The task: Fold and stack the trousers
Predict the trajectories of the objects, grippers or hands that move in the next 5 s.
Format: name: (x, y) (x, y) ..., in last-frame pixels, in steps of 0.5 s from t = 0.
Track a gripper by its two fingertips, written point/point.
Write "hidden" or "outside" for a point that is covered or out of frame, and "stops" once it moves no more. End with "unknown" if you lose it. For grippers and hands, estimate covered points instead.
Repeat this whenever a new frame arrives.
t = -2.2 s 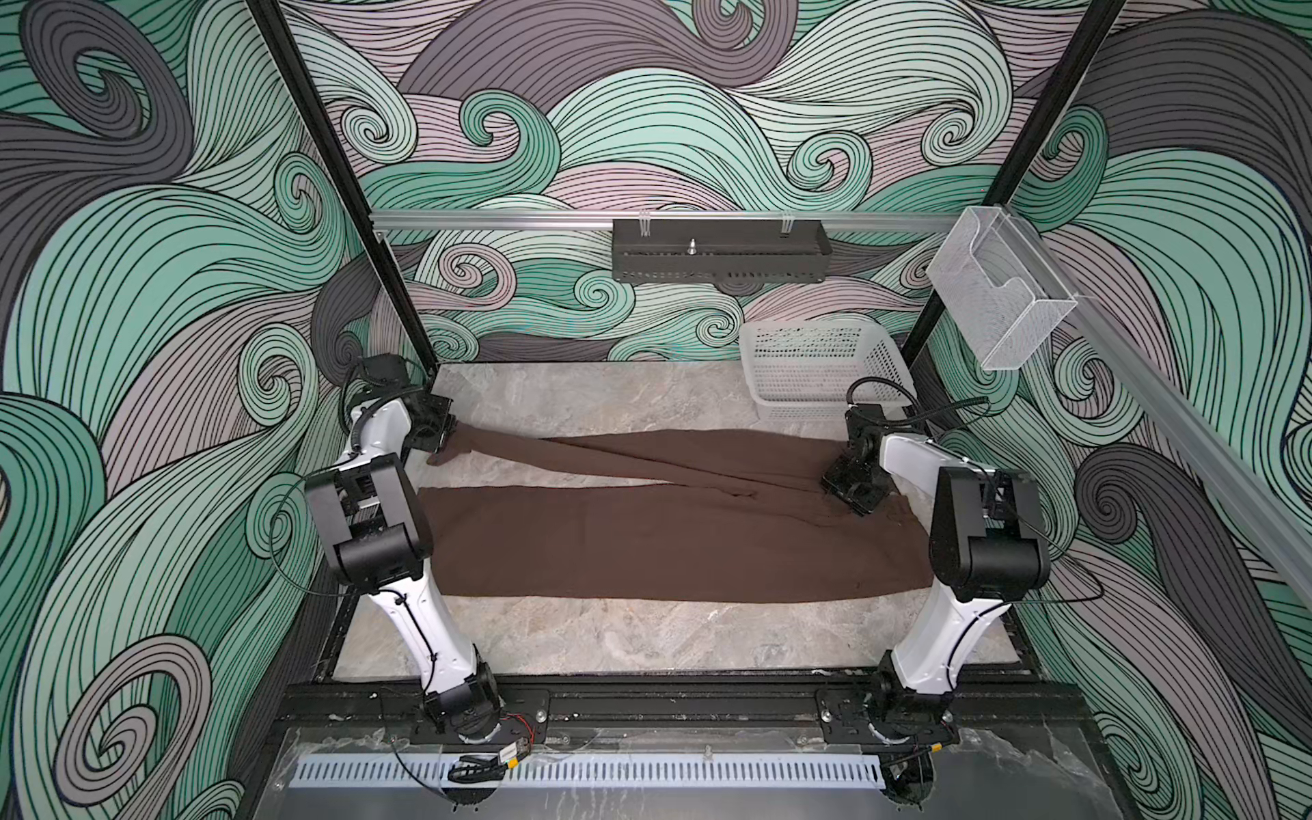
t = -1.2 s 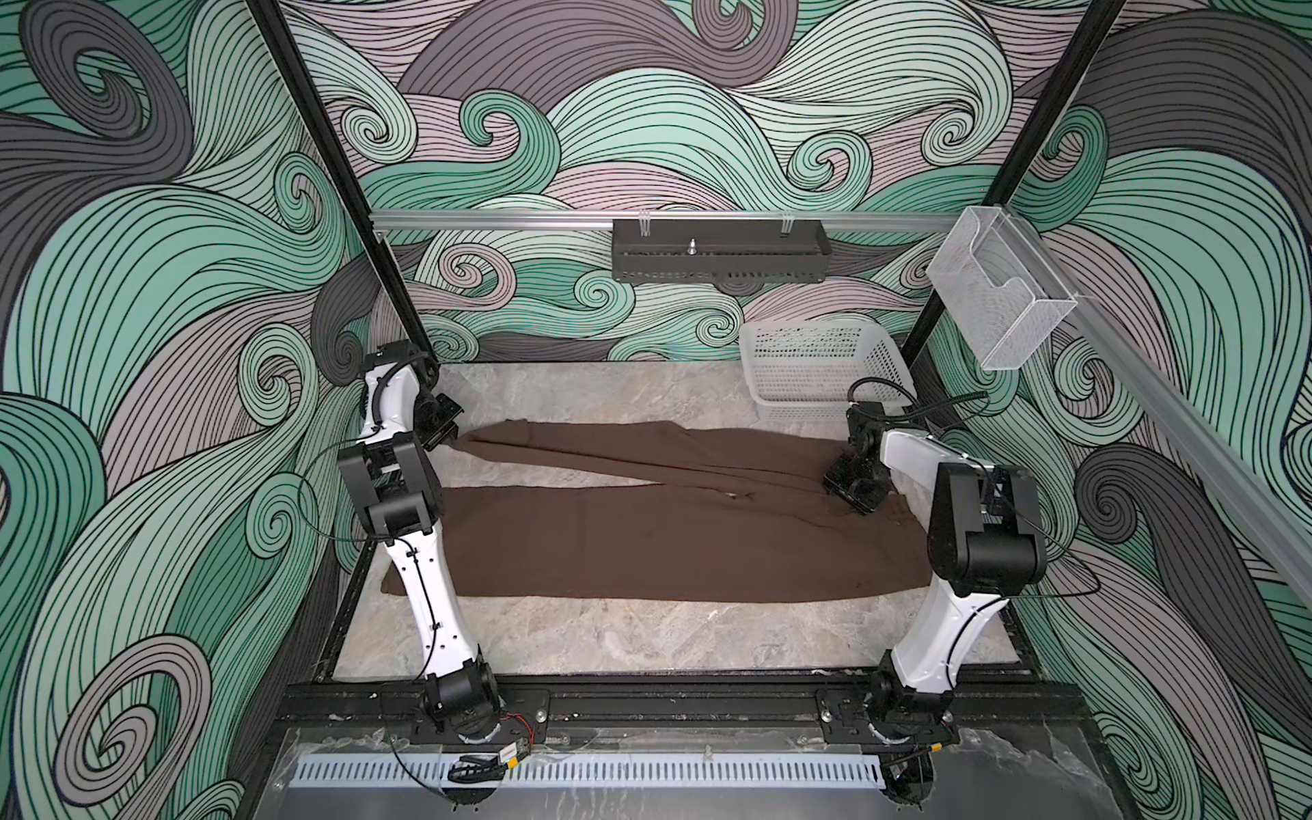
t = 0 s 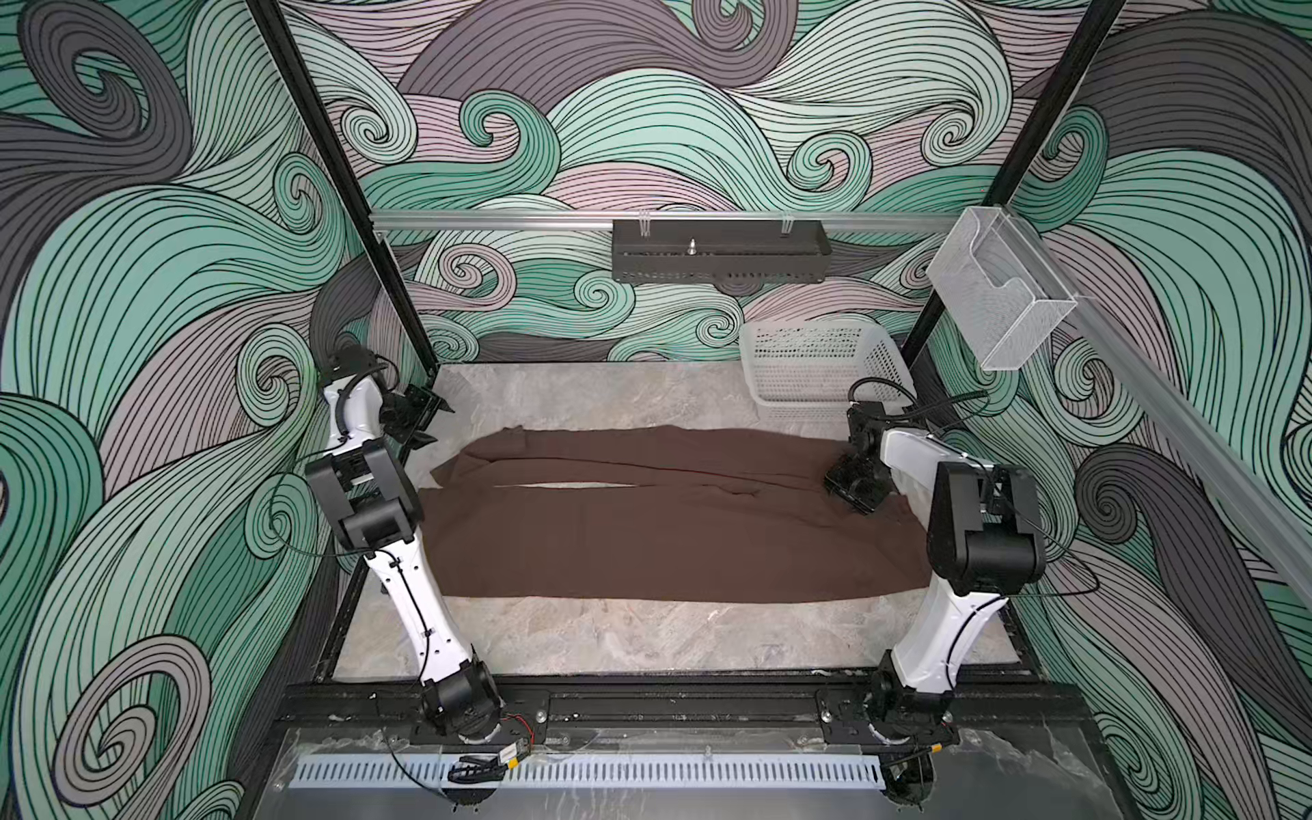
brown trousers: (662, 519) (662, 519) (662, 519) (662, 519) (662, 519) (660, 517) (658, 517) (661, 528) (666, 554) stops
left gripper: (453, 410)/(437, 441) (519, 408)/(491, 428) (528, 422)/(499, 433) (522, 426)/(500, 433) (516, 428)/(504, 433) (466, 399)/(458, 406) (453, 401)/(441, 414) (468, 441)/(450, 463) (474, 510)/(449, 545) (474, 465)/(445, 501) (479, 452)/(449, 485)
right gripper: (826, 484)/(863, 515) (824, 484)/(863, 515) (824, 484)/(863, 515) (824, 484)/(863, 515) (824, 484)/(863, 515) (824, 484)/(863, 515) (825, 484)/(864, 515) (832, 494)/(872, 528) (848, 516)/(890, 557) (861, 479)/(896, 515) (869, 456)/(898, 487)

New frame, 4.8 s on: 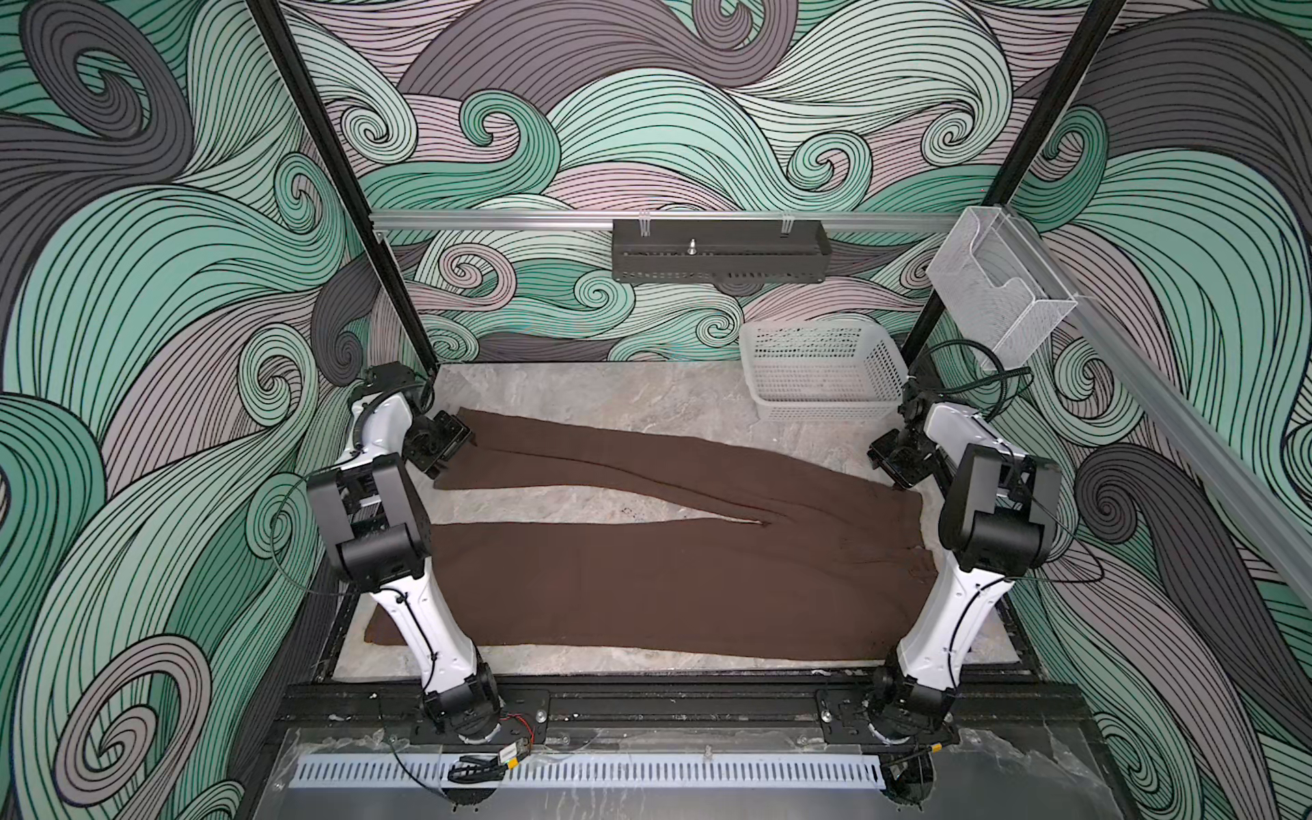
left gripper: (474, 439)/(443, 476) (480, 467)/(451, 495) (468, 469)/(438, 498) (476, 464)/(450, 492) (468, 472)/(447, 494) (454, 478)/(439, 499) (461, 468)/(442, 489) (469, 441)/(449, 465) (452, 403)/(422, 441) (455, 470)/(419, 514) (473, 500)/(431, 554)
right gripper: (869, 457)/(900, 490) (872, 453)/(898, 483) (877, 449)/(903, 484) (859, 465)/(892, 497) (852, 462)/(883, 494) (850, 458)/(880, 491) (849, 446)/(876, 478) (853, 439)/(877, 471) (885, 428)/(912, 474) (891, 486)/(924, 540) (886, 498)/(920, 551)

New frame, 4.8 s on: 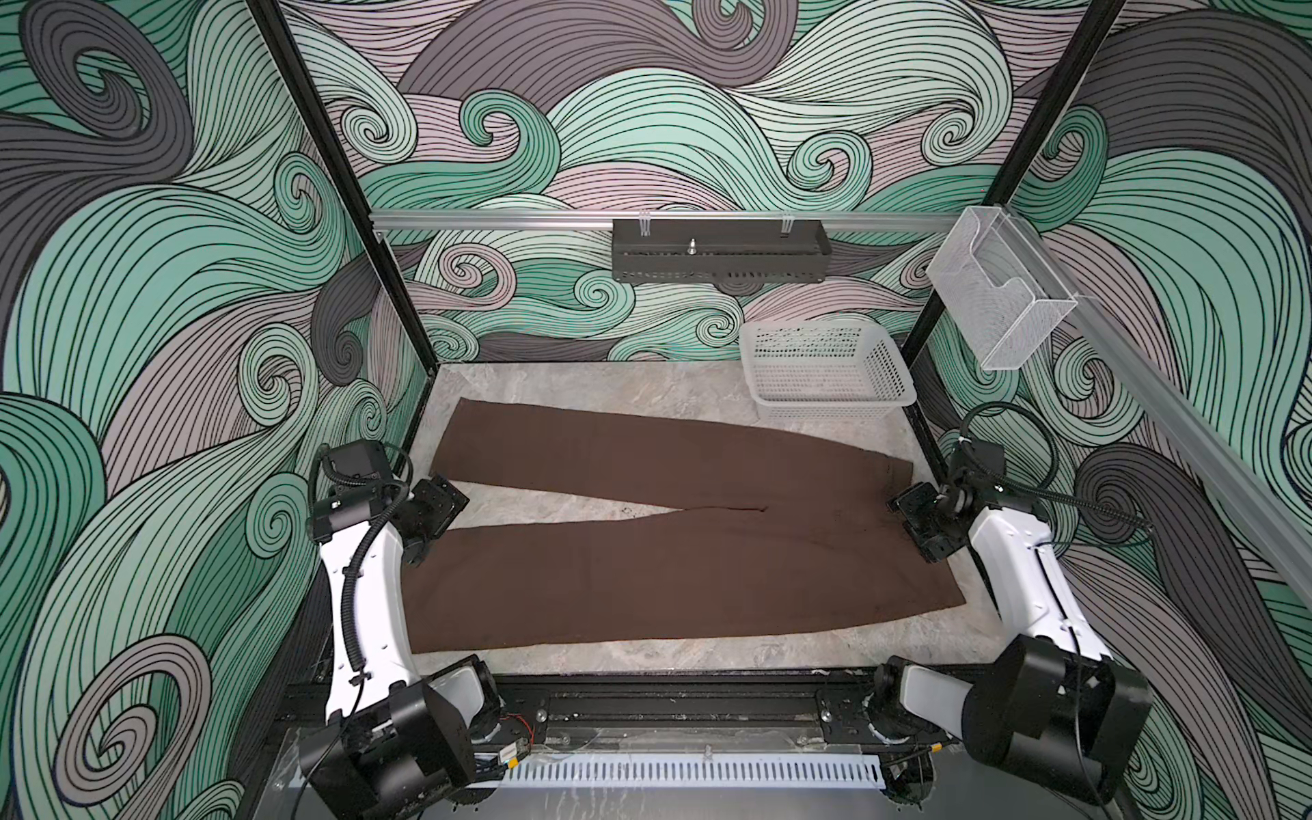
brown trousers: (662, 533) (662, 533) (680, 548) stops
left gripper: (467, 500)/(424, 553) (482, 500)/(441, 556) (461, 466)/(433, 519) (457, 457)/(434, 512) (467, 432)/(436, 484) (474, 426)/(442, 474) (474, 416)/(444, 463) (472, 404)/(445, 449) (476, 386)/(454, 426) (496, 389)/(475, 423) (506, 408)/(487, 438)
right gripper: (892, 504)/(927, 560) (877, 488)/(910, 537) (889, 530)/(916, 581) (927, 481)/(955, 527) (927, 468)/(952, 508) (921, 471)/(943, 505) (925, 460)/(944, 494) (931, 445)/(947, 482) (923, 449)/(942, 488) stops

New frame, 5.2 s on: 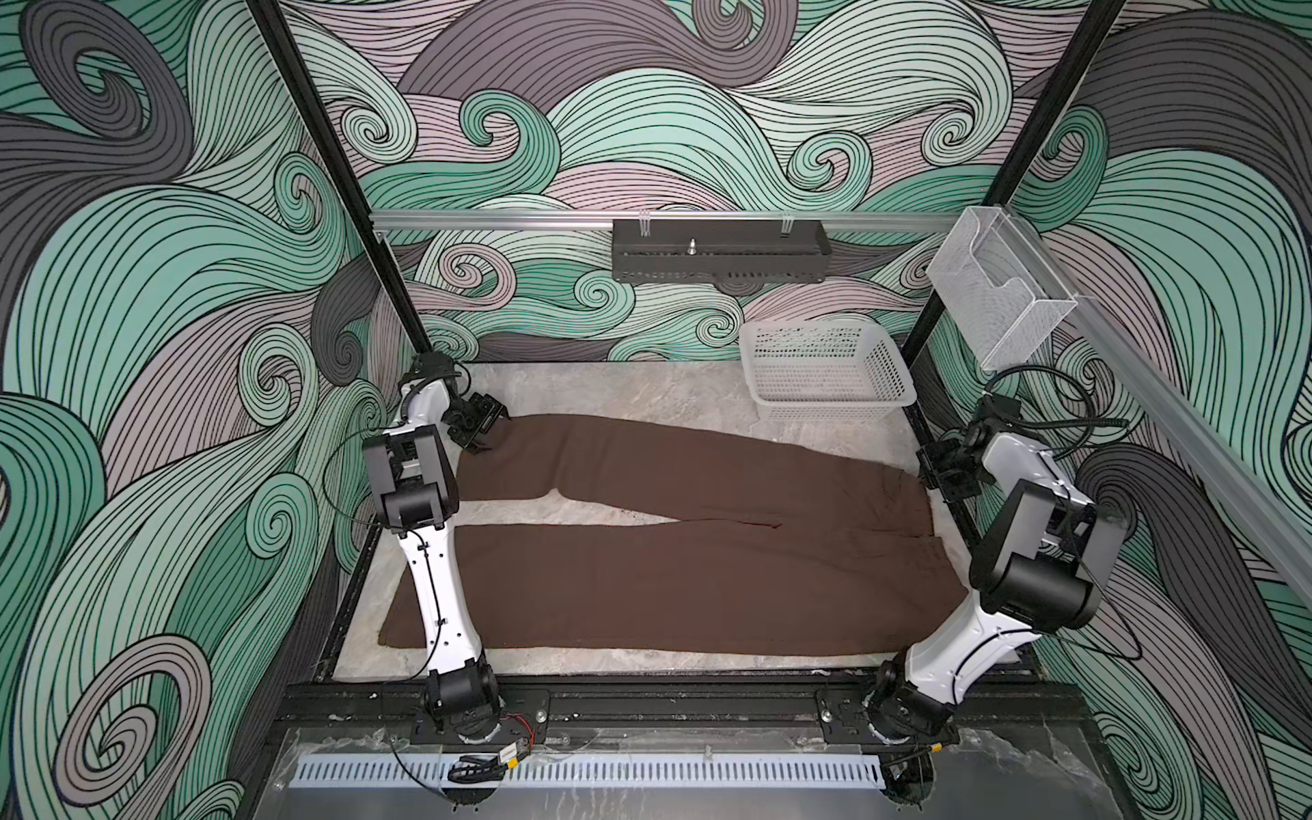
brown trousers: (676, 549) (673, 551) (670, 553) (668, 553) (668, 553) (668, 548) (665, 533) (661, 522) (663, 511) (664, 507) (660, 524)
left gripper: (506, 414)/(488, 445) (486, 417)/(467, 447) (465, 419)/(445, 450) (460, 431)/(440, 451) (460, 439)/(446, 450) (456, 424)/(448, 433) (446, 387)/(439, 395) (436, 381)/(430, 390) (438, 387)/(434, 395) (430, 396)/(426, 406) (413, 464)/(409, 475)
right gripper: (916, 455)/(933, 494) (916, 455)/(932, 493) (916, 455)/(931, 492) (915, 455)/(927, 490) (914, 459)/(924, 486) (914, 454)/(921, 473) (916, 436)/(922, 449) (927, 423)/(932, 435) (937, 416)/(940, 427) (942, 416)/(944, 426) (941, 446)/(943, 456)

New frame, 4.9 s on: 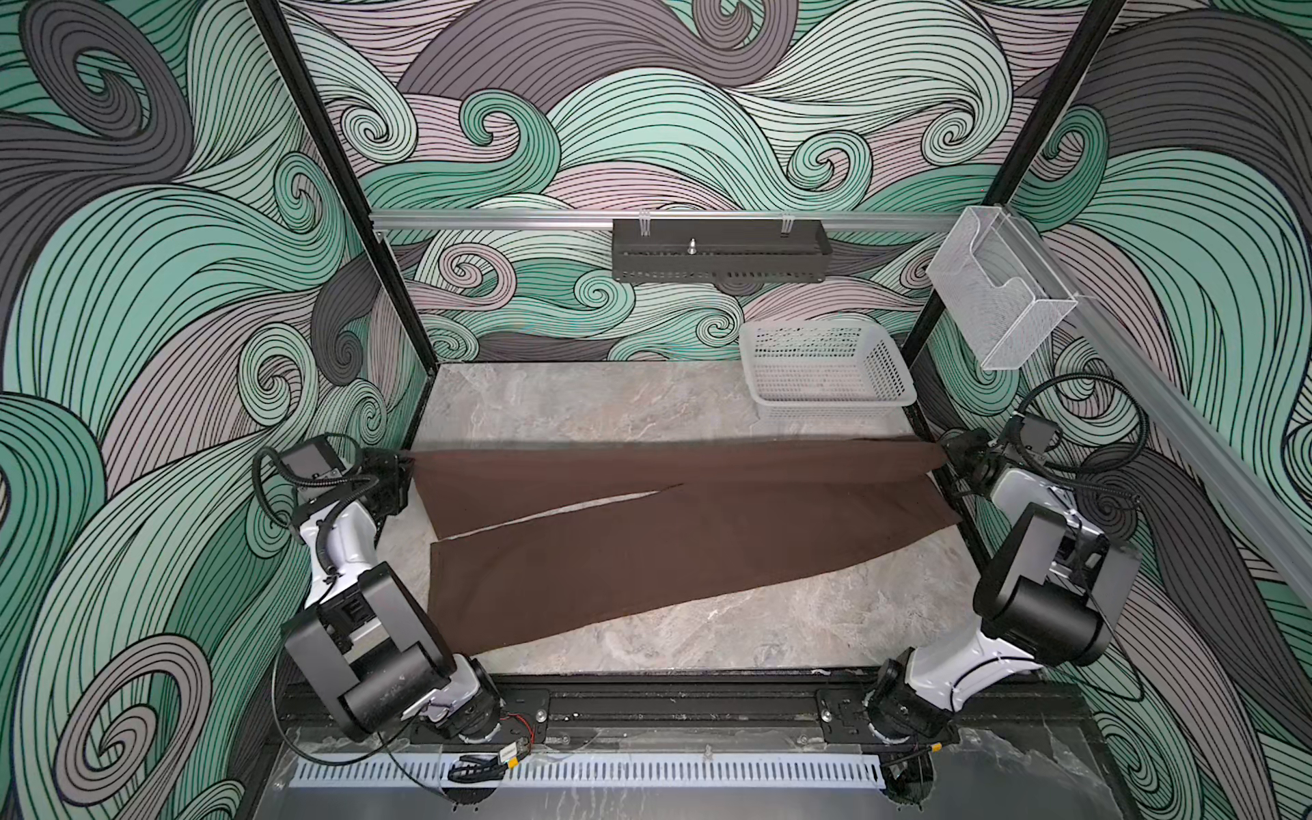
brown trousers: (658, 523) (669, 534) (674, 538) (676, 540) (679, 543) (683, 551) (685, 556) (685, 556) (685, 556) (681, 557) (677, 563)
left gripper: (412, 457)/(408, 467) (418, 511)/(416, 521) (414, 520)/(414, 531) (413, 539)/(413, 549) (415, 566)/(417, 577) (417, 583)/(419, 595) (410, 579)/(419, 610) (399, 561)/(416, 614) (396, 554)/(413, 613) stops
right gripper: (941, 443)/(943, 453) (941, 466)/(945, 476) (942, 472)/(946, 482) (945, 477)/(949, 487) (947, 490)/(951, 501) (954, 506)/(958, 518) (960, 516)/(965, 530) (959, 512)/(966, 536) (948, 502)/(958, 542) (942, 516)/(952, 559) (939, 540)/(951, 590)

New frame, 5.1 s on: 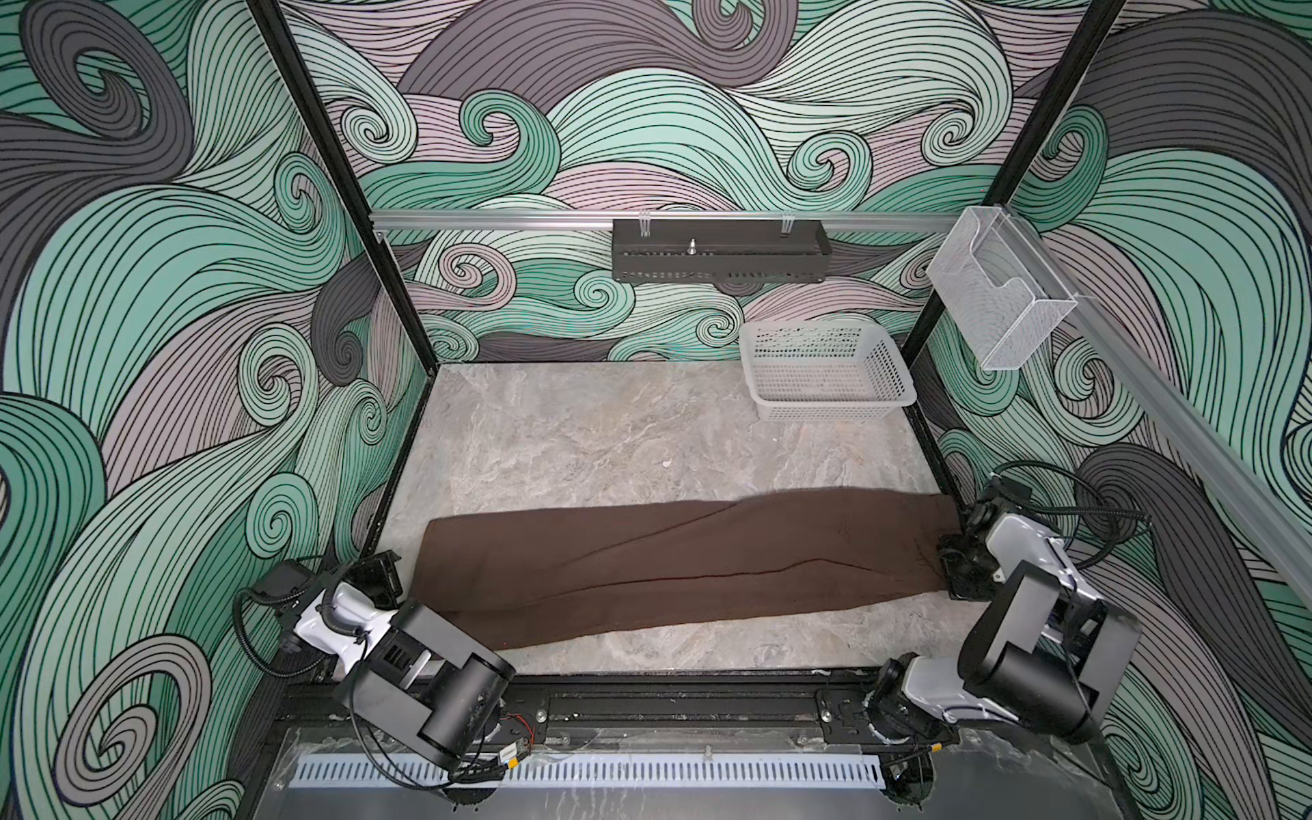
brown trousers: (676, 564) (676, 564) (676, 564) (676, 564) (673, 527) (669, 490) (668, 488) (666, 488) (664, 488) stops
left gripper: (396, 556)/(406, 607) (413, 552)/(414, 603) (429, 560)/(433, 613) (455, 560)/(461, 619) (446, 500)/(452, 552) (441, 460)/(441, 515) (440, 464)/(439, 517) (444, 465)/(442, 518) (466, 451)/(462, 501) (475, 470)/(472, 495) (472, 454)/(470, 468)
right gripper: (939, 543)/(951, 594) (915, 528)/(936, 591) (915, 535)/(936, 599) (913, 531)/(931, 597) (893, 514)/(912, 574) (888, 484)/(906, 543) (904, 489)/(917, 541) (906, 486)/(918, 532) (904, 484)/(915, 526) (904, 482)/(913, 519) (904, 471)/(910, 502)

